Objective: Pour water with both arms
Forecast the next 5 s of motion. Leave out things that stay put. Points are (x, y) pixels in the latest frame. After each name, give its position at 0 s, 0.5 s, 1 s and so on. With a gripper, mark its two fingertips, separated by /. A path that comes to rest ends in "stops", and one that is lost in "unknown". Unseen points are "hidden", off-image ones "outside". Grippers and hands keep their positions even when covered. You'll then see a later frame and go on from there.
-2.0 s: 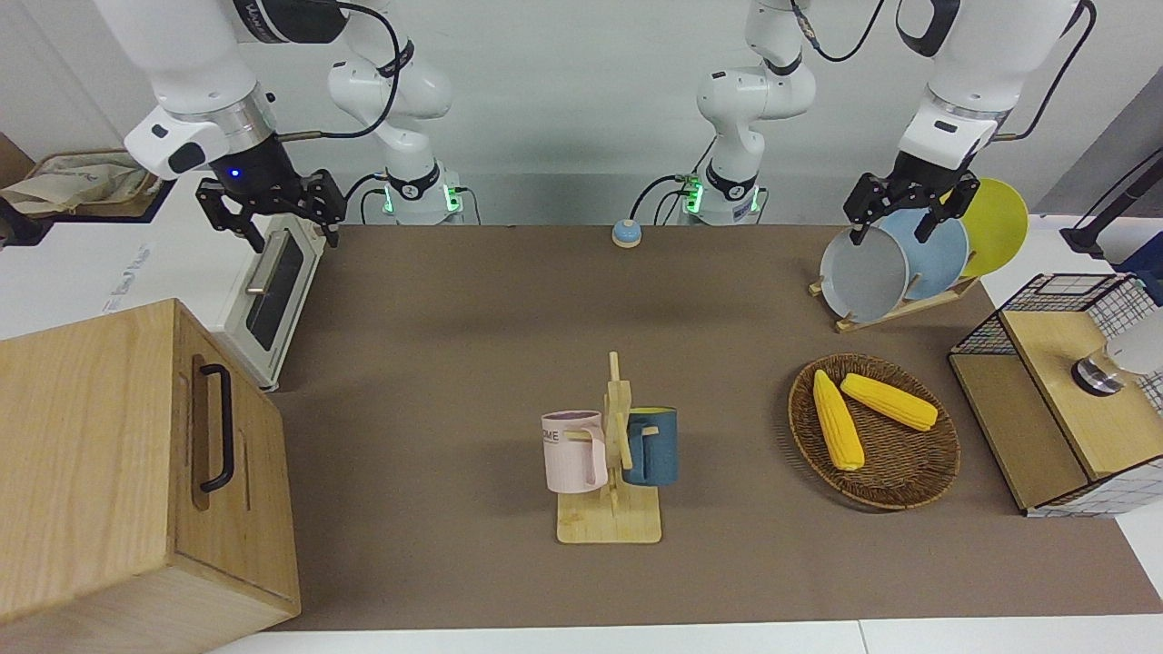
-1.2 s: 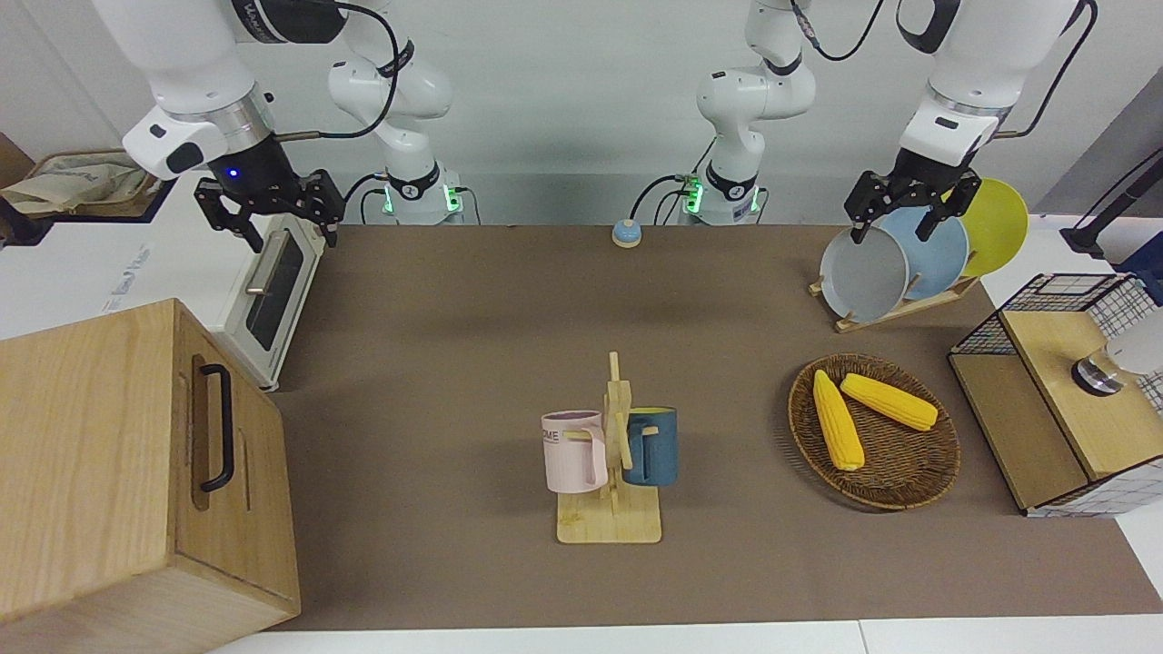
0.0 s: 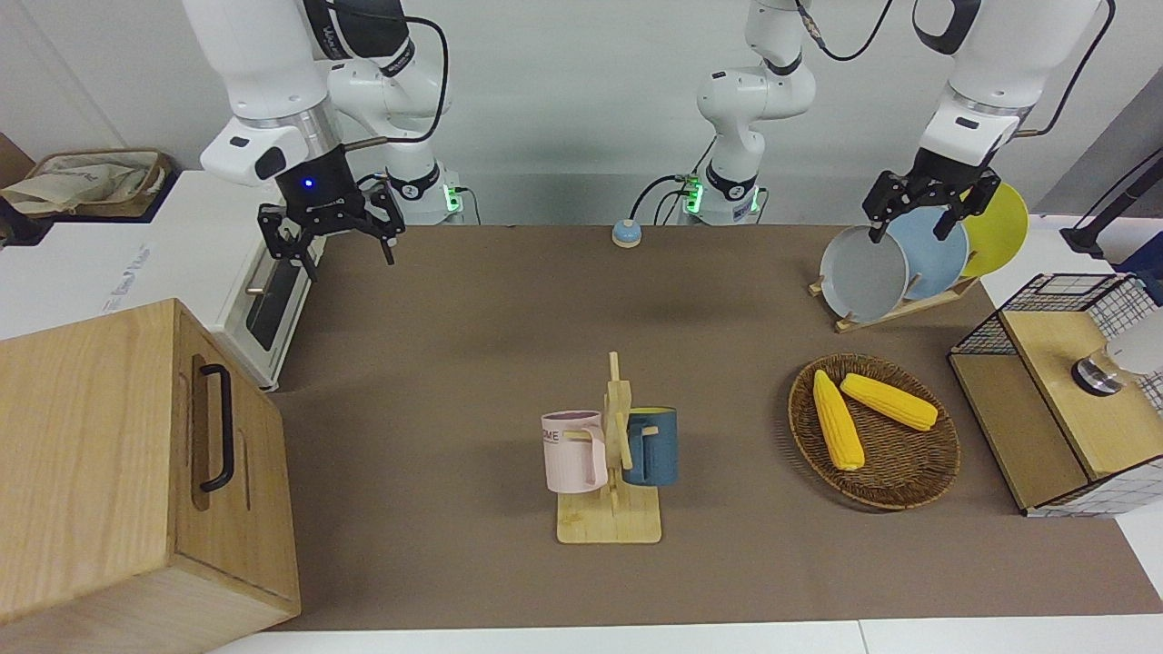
left gripper: (311, 280)/(391, 263) (379, 312)/(452, 292) (426, 333)/(496, 312) (450, 349)/(516, 325) (454, 354)/(520, 330) (472, 374)/(533, 349) (489, 392)/(547, 365) (505, 411)/(561, 382) (512, 422)/(562, 395) (519, 425)/(559, 400) (519, 426)/(553, 404)
right gripper: (874, 242)/(941, 238) (934, 238)/(999, 236) (992, 236)/(1064, 241) (1036, 242)/(1105, 251) (1082, 257)/(1146, 266) (1102, 280)/(1160, 290) (1108, 311)/(1160, 322) (1113, 341)/(1161, 353) (1109, 354)/(1152, 367) (1109, 357)/(1147, 361) (1111, 359)/(1146, 354)

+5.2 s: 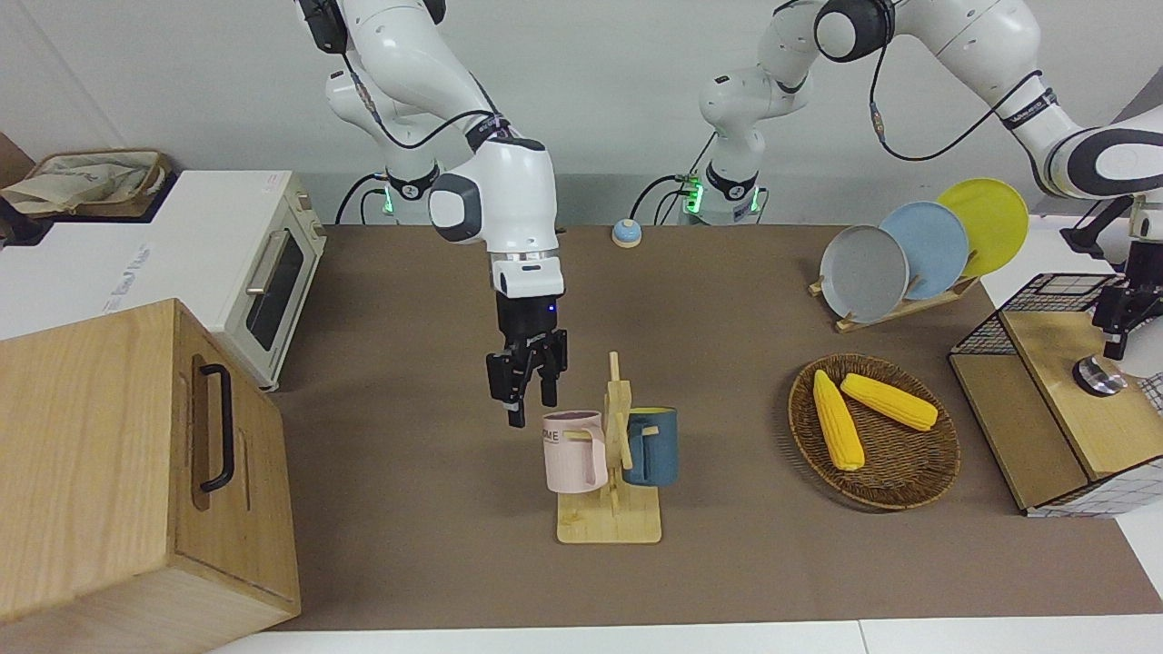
left gripper: (518, 427)/(551, 405) (526, 434)/(557, 415) (528, 439)/(554, 419) (529, 445)/(551, 423) (537, 445)/(552, 427) (545, 445)/(551, 434) stops

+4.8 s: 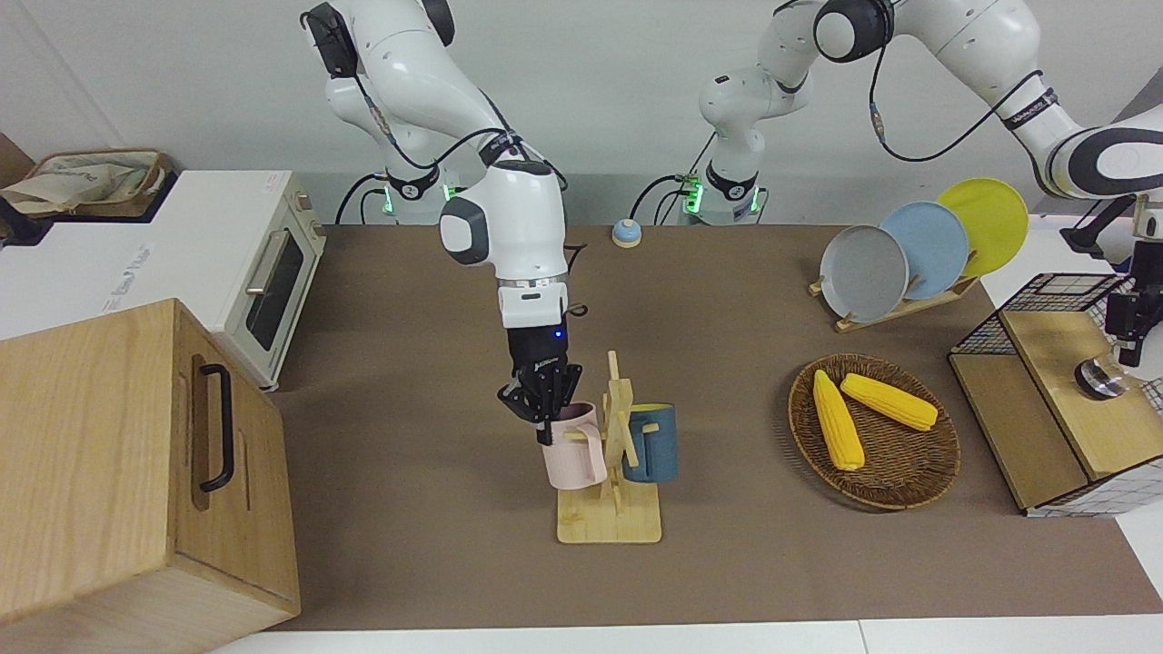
pink mug: (572, 447) (568, 445) (559, 442) (545, 438) (531, 433) (496, 417) (456, 403) (437, 376) (451, 320) (532, 287) (585, 263)
white bottle with silver cap: (1136, 356) (1140, 356) (1145, 351) (1150, 340) (1155, 328) (1160, 302) (1161, 268) (1153, 236) (1130, 213) (1090, 197) (1030, 202)
left gripper: (545, 445)/(549, 436) (541, 443)/(544, 434) (532, 440)/(536, 430) (518, 435)/(522, 426) (504, 430)/(509, 421) (469, 411)/(475, 402) (429, 398)/(435, 389) (408, 371)/(416, 362) (418, 316)/(425, 309) (500, 282)/(507, 276) (552, 260)/(560, 253)
right gripper: (1128, 367)/(1139, 343) (1135, 365)/(1145, 341) (1142, 358)/(1150, 335) (1147, 346)/(1155, 323) (1152, 334)/(1160, 312) (1158, 305)/(1161, 285) (1159, 270)/(1161, 250) (1147, 239)/(1156, 220) (1116, 222)/(1139, 203) (1062, 215)/(1100, 200) (998, 222)/(1049, 205)

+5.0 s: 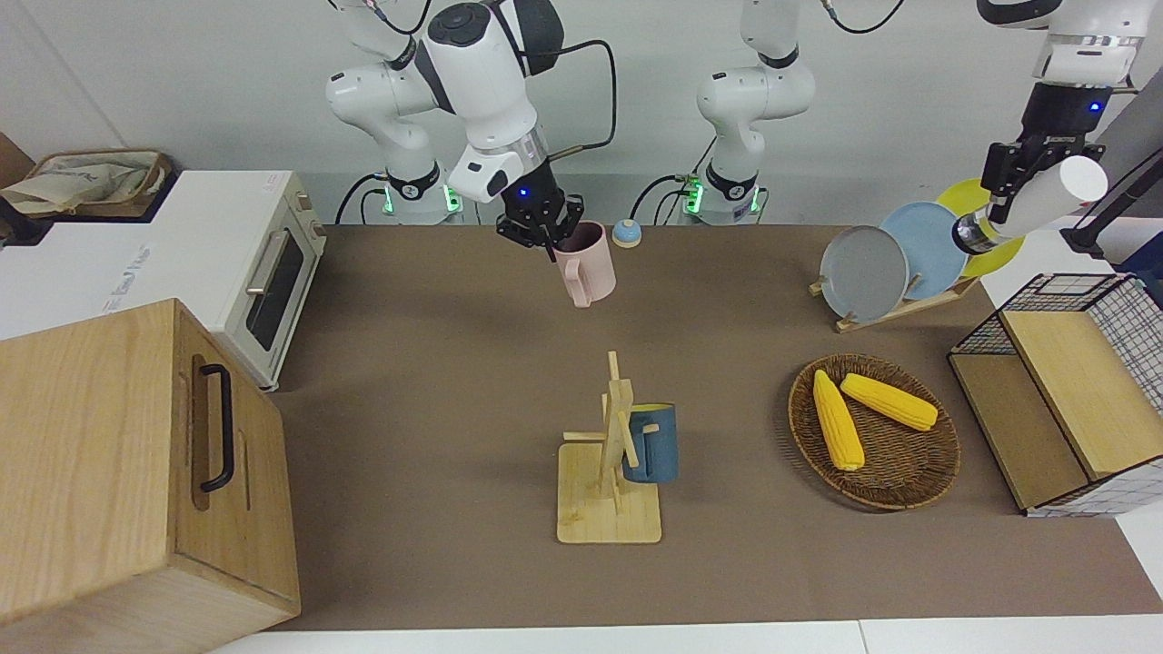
pink mug: (585, 263) (634, 257) (668, 278) (682, 299) (690, 310) (698, 321) (702, 326) stops
white bottle with silver cap: (1030, 202) (958, 208) (903, 219) (873, 226) (854, 230) (834, 234) (829, 235) (827, 236) (818, 236) (797, 238) (761, 241)
left gripper: (552, 260)/(560, 253) (604, 252)/(613, 244) (640, 274)/(649, 267) (656, 295)/(665, 288) (664, 305)/(673, 298) (673, 316)/(682, 309) (667, 316)/(693, 310) (658, 315)/(706, 309) (642, 309)/(698, 303) (564, 321)/(622, 308) (444, 327)/(507, 313)
right gripper: (998, 222)/(1049, 205) (927, 224)/(976, 209) (874, 232)/(924, 218) (845, 238)/(896, 225) (826, 241)/(878, 230) (807, 245)/(859, 235) (802, 246)/(854, 237) (800, 247)/(853, 238) (790, 249)/(843, 238) (771, 249)/(822, 240) (737, 249)/(786, 241)

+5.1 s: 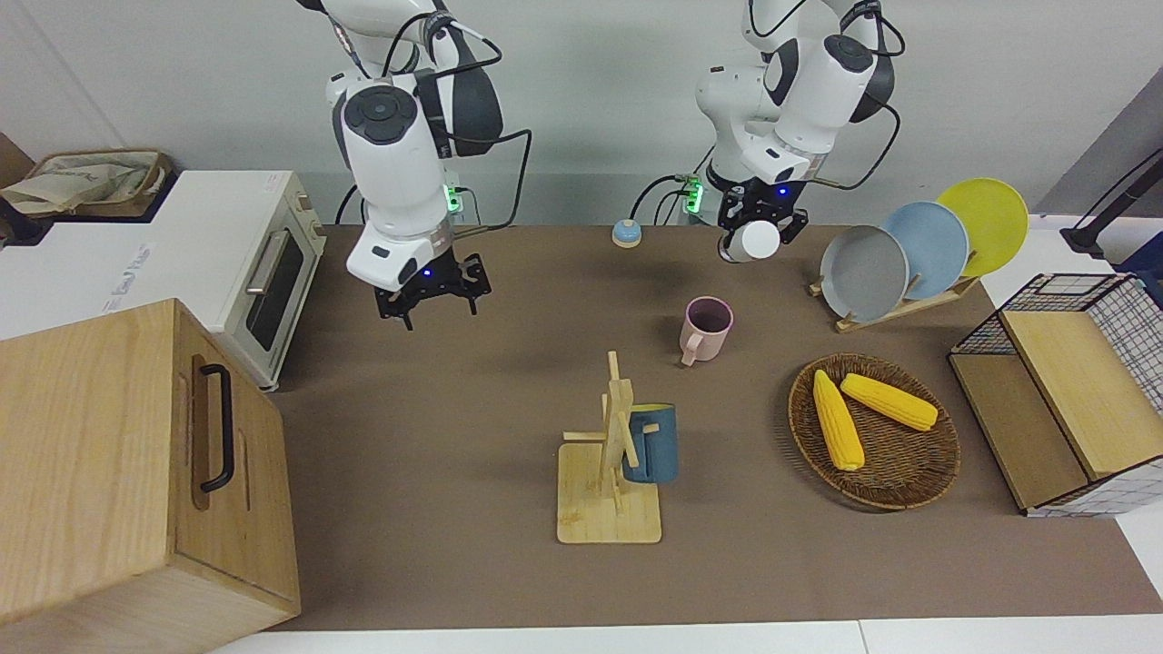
white bottle with silver cap: (750, 242) (733, 248) (727, 260) stops
left gripper: (409, 329)/(474, 314) (332, 291)/(401, 284) (271, 274)/(340, 269) (278, 270)/(347, 265) (278, 265)/(349, 258) (287, 258)/(361, 251) (290, 256)/(365, 251) stops
right gripper: (727, 249)/(776, 242) (708, 249)/(759, 248) stops

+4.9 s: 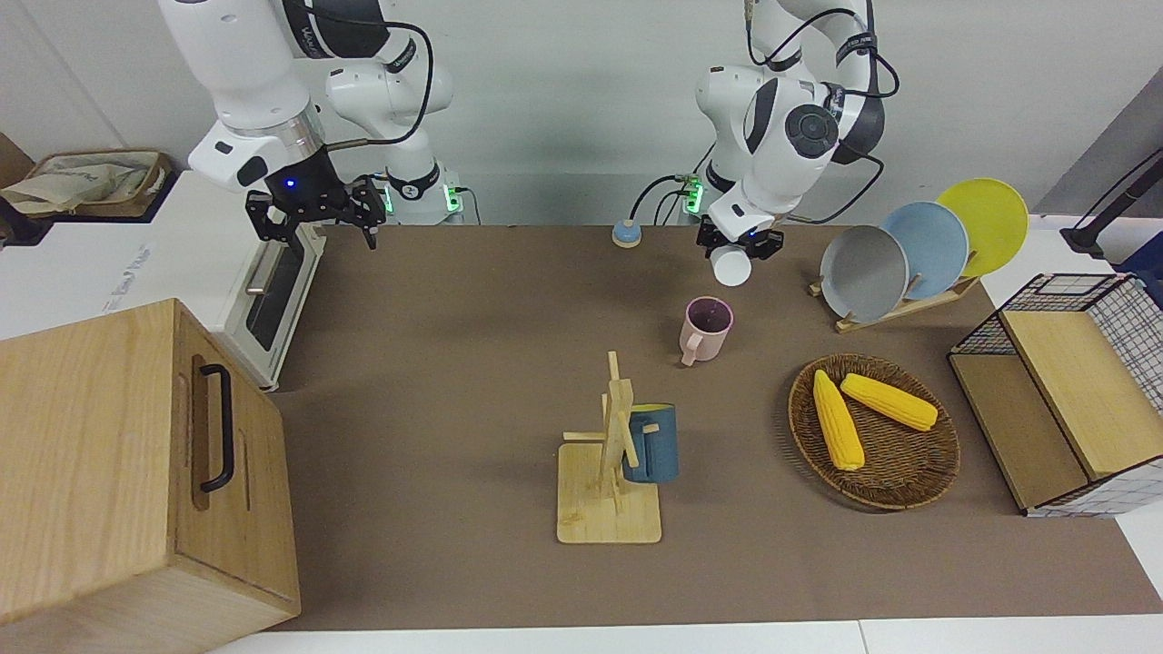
white bottle with silver cap: (730, 262) (732, 258) (743, 256) (755, 255) (838, 248) (951, 213) (1036, 214) (1104, 239) (1145, 276) (1158, 304) (1153, 327)
right gripper: (707, 253)/(758, 258) (709, 251)/(759, 255) (719, 255)/(770, 254) (730, 259)/(781, 254) (811, 257)/(860, 248) (923, 231)/(966, 210) (1013, 234)/(1046, 207) (1089, 255)/(1110, 227) (1139, 288)/(1150, 262) (1155, 311)/(1161, 288) (1145, 332)/(1156, 310)

